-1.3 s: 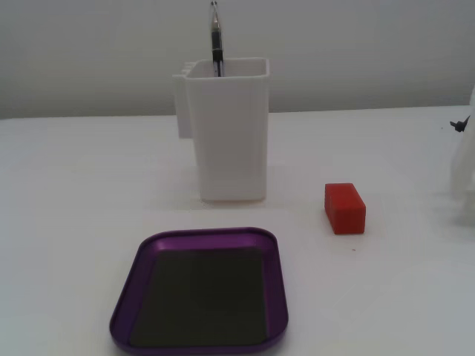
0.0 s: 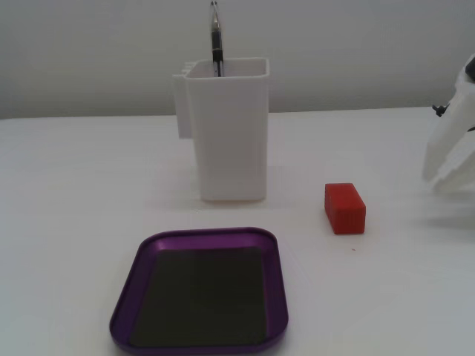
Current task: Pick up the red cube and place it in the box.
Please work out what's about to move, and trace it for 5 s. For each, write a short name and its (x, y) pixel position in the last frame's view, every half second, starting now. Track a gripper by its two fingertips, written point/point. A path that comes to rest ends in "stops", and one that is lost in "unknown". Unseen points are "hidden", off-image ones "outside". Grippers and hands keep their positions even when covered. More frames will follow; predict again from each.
red cube: (345, 208) (345, 208) (345, 208) (345, 208) (346, 208) (347, 208) (388, 194) (440, 163) (437, 170) (314, 204) (240, 235)
white robot gripper: (427, 179)/(436, 190) (404, 140)/(432, 166) (371, 122)/(421, 151) (328, 146)/(397, 160) (326, 179)/(387, 187) (324, 211)/(376, 214) (359, 202)/(410, 196) (406, 174)/(453, 163) (399, 181)/(449, 169) (279, 210)/(340, 210) (214, 239)/(263, 250)

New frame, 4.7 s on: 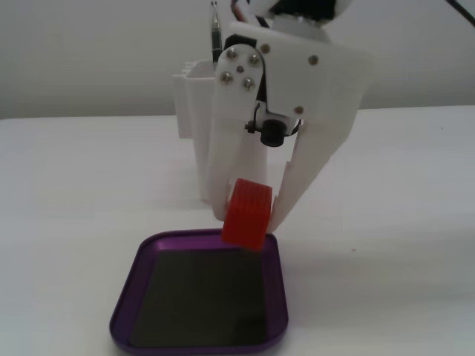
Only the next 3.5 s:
red cube: (247, 214) (235, 249) (232, 257) (240, 259) (235, 273) stops
white robot gripper: (221, 219)/(270, 231) (209, 253)/(259, 263) (206, 260)/(255, 269) (214, 263)/(263, 271) (205, 251)/(268, 260) (183, 119)/(259, 128) (272, 120)/(338, 137) (361, 121)/(417, 146)

